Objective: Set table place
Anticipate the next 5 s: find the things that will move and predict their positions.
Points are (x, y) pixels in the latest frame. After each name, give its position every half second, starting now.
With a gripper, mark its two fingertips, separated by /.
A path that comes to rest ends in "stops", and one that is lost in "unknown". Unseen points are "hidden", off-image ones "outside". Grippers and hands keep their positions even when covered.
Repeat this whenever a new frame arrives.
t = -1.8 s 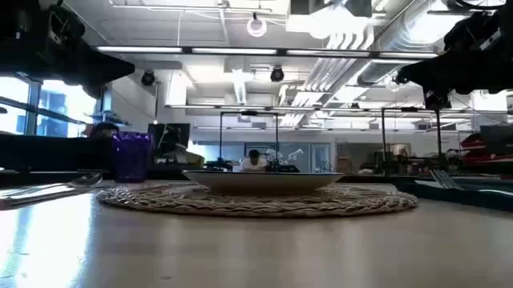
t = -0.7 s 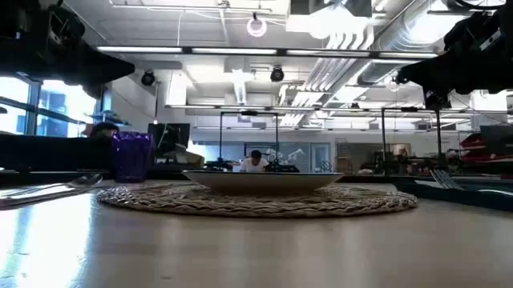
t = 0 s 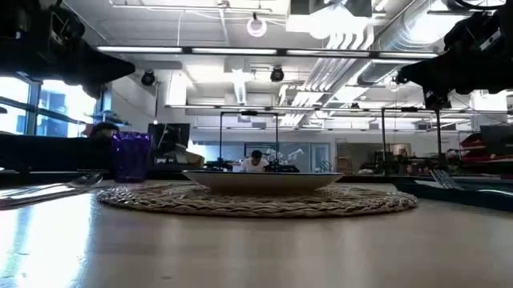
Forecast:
silver fork: (465, 186) (465, 186) (465, 186) (465, 186) (465, 186) (464, 186) (464, 186) (463, 186) (458, 165) (304, 90) (189, 123)
left gripper: (134, 67)/(131, 70) (134, 67)/(131, 70) (136, 69)/(133, 71) (137, 71)/(134, 73) (137, 73)/(135, 75) (137, 74)/(135, 76) stops
right gripper: (399, 73)/(433, 108) (398, 74)/(426, 98) (400, 49)/(428, 91) (404, 56)/(446, 84) (440, 99)/(463, 103) (467, 135)/(473, 134) (474, 160)/(482, 160) (482, 186)/(490, 187) (486, 173)/(493, 173) (294, 101)/(299, 100) (184, 124)/(192, 123)

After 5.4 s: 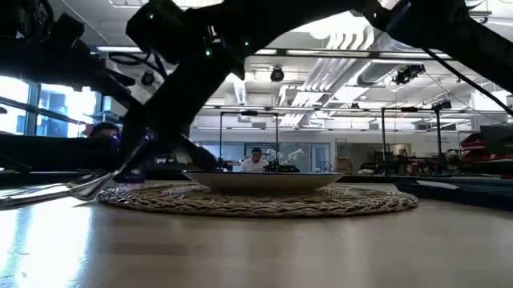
silver fork: (112, 174) (108, 180) (104, 185) (100, 189) stops
dark blue cloth napkin: (462, 194) (462, 194) (462, 194) (462, 194) (462, 194) (462, 194) (462, 194) (463, 193) (463, 193) (388, 147) (396, 156)
left gripper: (135, 81)/(132, 82) (135, 81)/(132, 82) (135, 80)/(132, 82) (135, 79)/(132, 81) (136, 80)/(134, 83) (136, 85)/(134, 88) (137, 89)/(134, 91) (137, 92)/(135, 93) stops
right gripper: (122, 164)/(133, 162) (141, 139)/(157, 144) (161, 115)/(182, 125) (230, 100)/(250, 107) (396, 149)/(412, 149) (398, 170)/(412, 170) (400, 178)/(412, 177) (411, 184)/(421, 183) (422, 190)/(429, 190) (383, 91)/(389, 92) (416, 116)/(423, 117)

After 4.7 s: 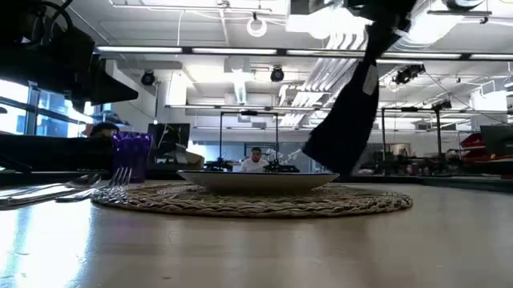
dark blue cloth napkin: (347, 126) (429, 175) (438, 184) (438, 186) (441, 189) (441, 189) (417, 180) (393, 171) (374, 163) (385, 170) (425, 170)
left gripper: (138, 94)/(135, 96) (138, 95)/(135, 97) (138, 95)/(135, 97) (138, 96)/(135, 98) (138, 96)/(135, 98) (138, 96)/(135, 98) (139, 93)/(137, 95) (140, 90)/(138, 92) (141, 88)/(139, 90) (141, 93)/(139, 95) (159, 77)/(150, 82)
right gripper: (368, 57)/(374, 58) (447, 155)/(455, 156) (479, 159)/(504, 164) (422, 174)/(458, 182) (463, 183)/(505, 181) (475, 157)/(511, 156) (436, 120)/(462, 118) (397, 83)/(412, 81) (373, 84)/(378, 82) (383, 150)/(390, 150) (450, 160)/(460, 162)

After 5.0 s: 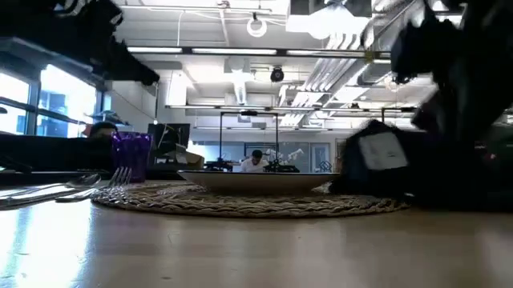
dark blue cloth napkin: (425, 170) (422, 171) (420, 172) (423, 176) (421, 178) (418, 178) (420, 178) (422, 178) (434, 183) (446, 188) (450, 192)
left gripper: (159, 77)/(150, 82) (193, 72)/(163, 79) (217, 88)/(194, 94) (220, 107)/(216, 110) (221, 106)/(217, 109) (223, 104)/(219, 107) (224, 103)/(220, 107) (225, 102)/(221, 106) (238, 74)/(210, 90) (251, 46)/(198, 74) (263, 36)/(213, 58)
right gripper: (450, 160)/(460, 162) (423, 138)/(431, 140) (369, 133)/(376, 135) (330, 160)/(339, 161) (334, 154)/(344, 157) (317, 138)/(323, 142) (328, 159)/(338, 162) (340, 158)/(351, 160) outside outside outside

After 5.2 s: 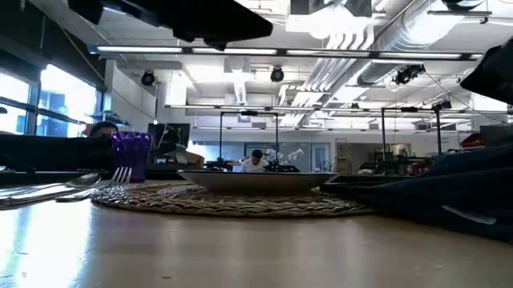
dark blue cloth napkin: (451, 193) (451, 193) (451, 193) (450, 194) (439, 190) (439, 190) (443, 194) (447, 201) (451, 212) stops
left gripper: (272, 29)/(221, 50) (337, 36)/(277, 61) (339, 40)/(280, 65) (337, 43)/(280, 68) (346, 29)/(284, 57) (343, 44)/(281, 63) (332, 66)/(306, 75) (325, 79)/(321, 82) (325, 79)/(321, 82) (323, 84)/(318, 88) (322, 86)/(317, 90)
right gripper: outside outside outside (509, 192)/(511, 196) (425, 29)/(432, 34) (439, 39)/(446, 44) (468, 132)/(479, 135) (490, 183)/(503, 186) (501, 172)/(511, 176) (499, 192)/(511, 195) (501, 189)/(511, 191)

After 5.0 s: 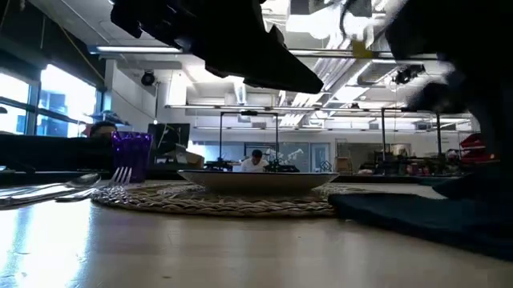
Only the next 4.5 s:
dark blue cloth napkin: (449, 213) (406, 124) (393, 111) (409, 122) (409, 122) (407, 118) (395, 106) (348, 95) (340, 115) (393, 153)
left gripper: (322, 86)/(317, 90) (312, 30)/(307, 37) (313, 34)/(306, 43) (321, 50)/(311, 62) (344, 48)/(338, 61) (359, 34)/(357, 39) (354, 0)/(351, 0) outside (229, 2)/(225, 5) (236, 38)/(231, 40)
right gripper: (501, 188)/(511, 190) (403, 17)/(413, 18) (380, 2)/(390, 2) (390, 4)/(401, 6) (390, 6)/(401, 7) (390, 6)/(401, 7) outside outside (369, 0)/(380, 0) (433, 32)/(443, 33)

